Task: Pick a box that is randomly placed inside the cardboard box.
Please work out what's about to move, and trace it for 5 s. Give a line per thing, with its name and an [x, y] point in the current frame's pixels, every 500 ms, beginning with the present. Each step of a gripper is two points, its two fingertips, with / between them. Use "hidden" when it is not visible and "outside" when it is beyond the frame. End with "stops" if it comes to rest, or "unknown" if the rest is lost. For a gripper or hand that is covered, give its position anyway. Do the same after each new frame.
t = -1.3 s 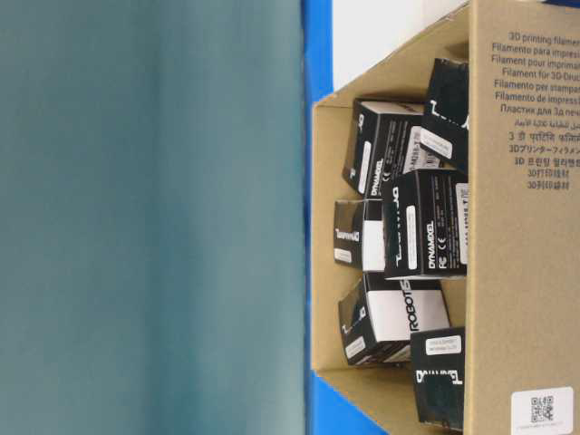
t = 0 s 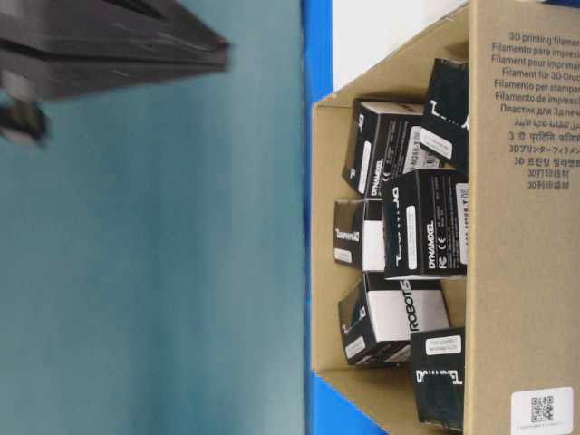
black and white Dynamixel box: [475, 123] [475, 123] [475, 123] [475, 123] [475, 123] [474, 127] [464, 145] [414, 151] [180, 101] [211, 42] [318, 20]
black two-finger gripper: [230, 47]/[227, 65] [326, 79]/[315, 117] [388, 67]/[337, 189] [460, 52]/[407, 180] [478, 48]/[427, 176] [505, 59]/[459, 182] [494, 82]/[449, 190] [439, 97]/[397, 186] [183, 75]/[162, 130] [213, 19]/[193, 54] [322, 0]/[301, 23]

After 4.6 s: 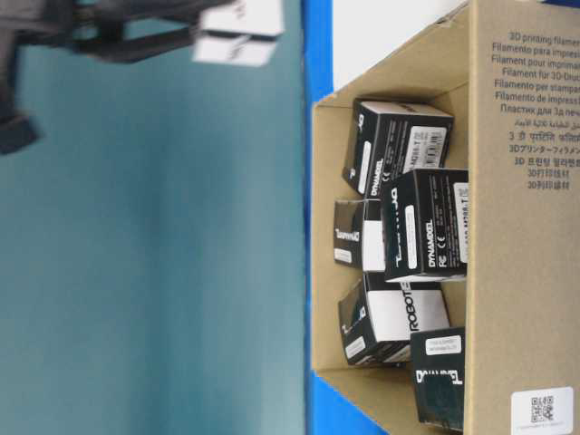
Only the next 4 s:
black and white Dynamixel box: [239, 27] [344, 18] [371, 24] [376, 25] stops
black two-finger gripper: [243, 2]/[222, 34] [349, 0]/[328, 20] [376, 8]/[354, 31] [374, 4]/[345, 24] [348, 74]/[317, 98] [321, 145]/[290, 174] [306, 189]/[274, 221] [176, 180]/[163, 214] outside

